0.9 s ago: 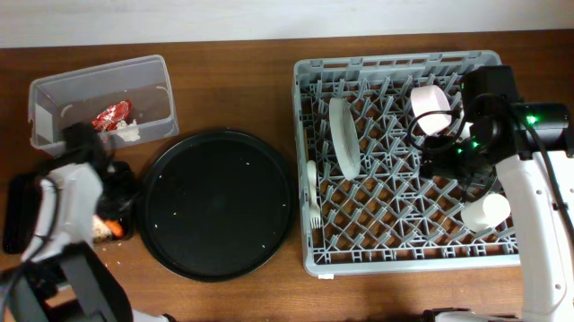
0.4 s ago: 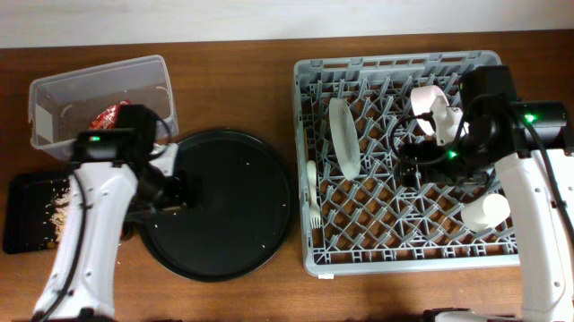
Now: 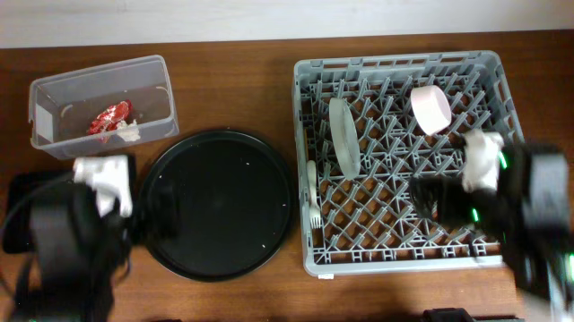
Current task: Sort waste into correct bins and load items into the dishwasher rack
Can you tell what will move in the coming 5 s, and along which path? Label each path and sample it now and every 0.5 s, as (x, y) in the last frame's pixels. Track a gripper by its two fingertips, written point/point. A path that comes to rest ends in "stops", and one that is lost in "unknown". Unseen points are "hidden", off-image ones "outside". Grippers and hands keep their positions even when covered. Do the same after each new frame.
robot's left gripper: (122, 196)/(178, 190) (125, 239)/(181, 235) (130, 254)/(185, 250) (130, 254)/(185, 250) (130, 254)/(185, 250) (130, 254)/(185, 250) (130, 254)/(185, 250) (127, 229)/(182, 226) (145, 201)/(194, 201) stops
robot's right gripper: (414, 183)/(467, 181) (432, 216)/(489, 214) (432, 217)/(490, 215) (432, 234)/(490, 227) (394, 196)/(441, 190) stops

